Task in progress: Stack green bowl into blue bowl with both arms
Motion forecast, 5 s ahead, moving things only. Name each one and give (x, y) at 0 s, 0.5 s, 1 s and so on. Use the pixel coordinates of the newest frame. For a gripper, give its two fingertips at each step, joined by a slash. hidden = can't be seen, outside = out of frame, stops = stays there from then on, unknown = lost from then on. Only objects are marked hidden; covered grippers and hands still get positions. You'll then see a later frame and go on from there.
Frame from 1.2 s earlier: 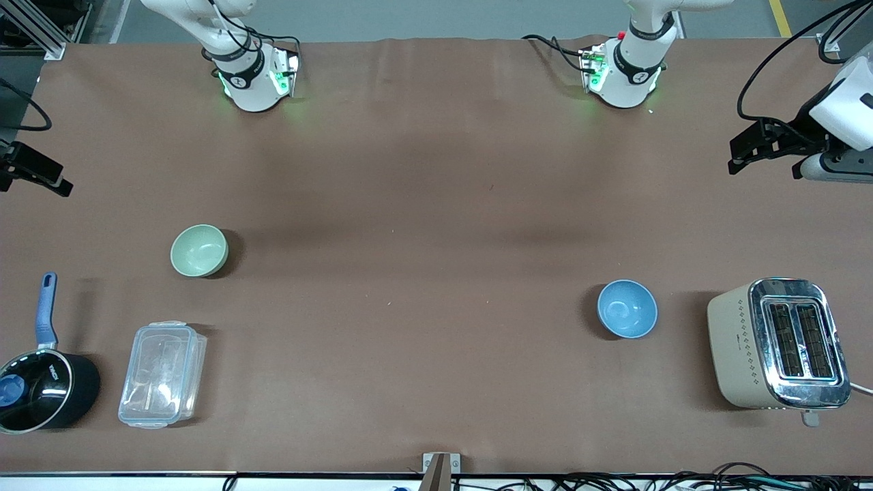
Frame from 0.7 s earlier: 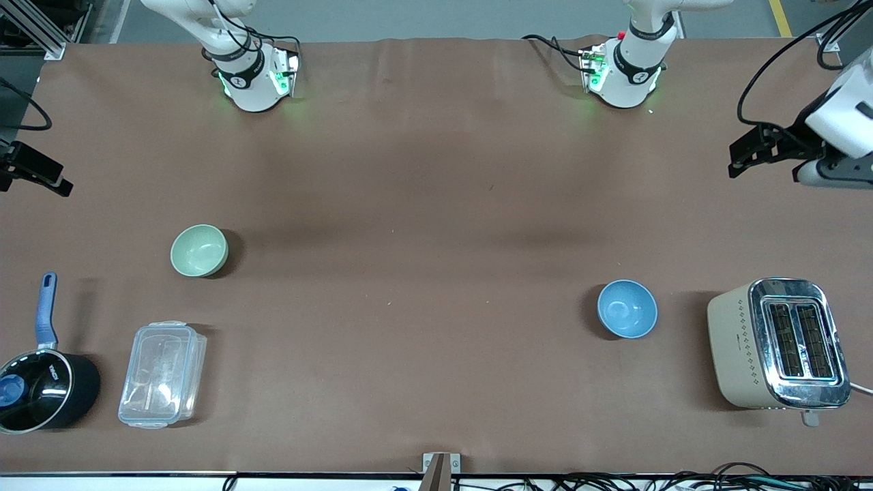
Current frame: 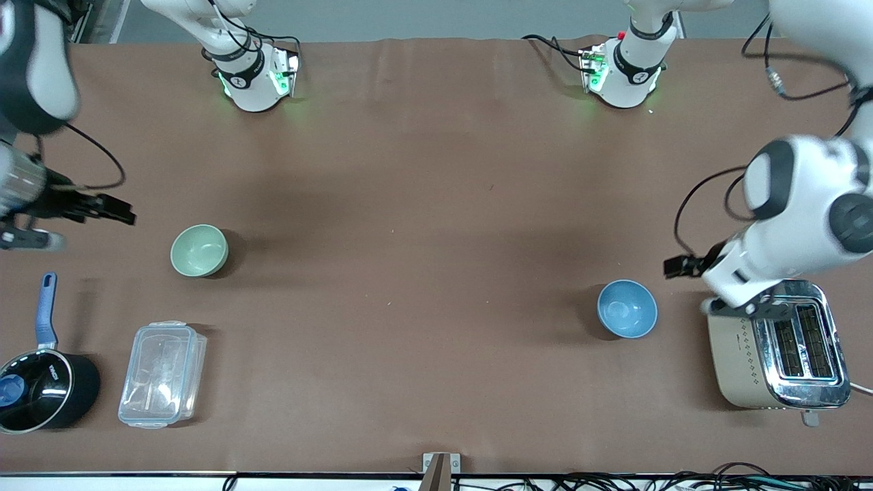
green bowl: (199, 251) (199, 251) (199, 251) (199, 251) (197, 252) (192, 248) (190, 240) (283, 239) (364, 241) (410, 239) (423, 232)
blue bowl: (628, 308) (628, 308) (628, 308) (614, 310) (548, 295) (471, 266) (432, 248) stops
robot's left gripper: (669, 276)/(714, 279) (653, 304)/(684, 305) (648, 306)/(666, 306) (647, 311)/(649, 311) (574, 303)/(576, 303) (477, 254)/(479, 254) (456, 248)/(458, 248) (460, 267)/(488, 268) (571, 288)/(618, 282) (696, 265)/(750, 258) (726, 237)/(784, 232)
robot's right gripper: (89, 219)/(133, 221) (141, 239)/(179, 240) (156, 251)/(191, 253) (163, 253)/(191, 254) (171, 255)/(183, 256) (169, 249)/(171, 249) (167, 238)/(169, 238) (257, 234)/(259, 234) (355, 231)/(357, 231) (399, 229)/(400, 230) (412, 224)/(413, 224)

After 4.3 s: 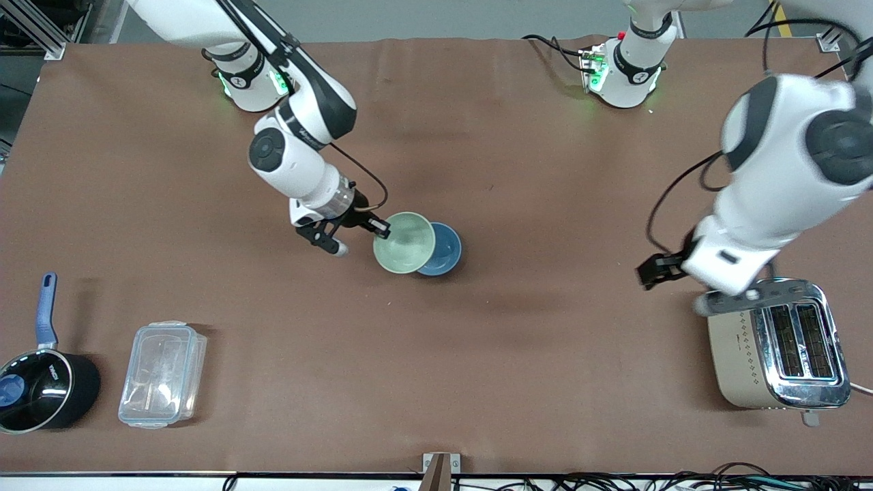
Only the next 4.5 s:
green bowl: (404, 243) (417, 236) (429, 229) (436, 229) (435, 237) (434, 245) stops
robot's left gripper: (645, 285)/(696, 277) (721, 252)/(778, 246) (736, 219)/(794, 215) (753, 178)/(815, 178) (731, 164)/(793, 168) (730, 156)/(791, 160) (732, 156)/(792, 160) (724, 149)/(784, 154) stops
robot's right gripper: (384, 234)/(386, 235) (408, 226)/(409, 227) (416, 221)/(418, 222) (418, 221)/(419, 222) (413, 232)/(415, 232) (408, 234)/(416, 237) (382, 232)/(412, 241) (231, 225)/(274, 233) (68, 202)/(121, 207) (11, 164)/(71, 171)

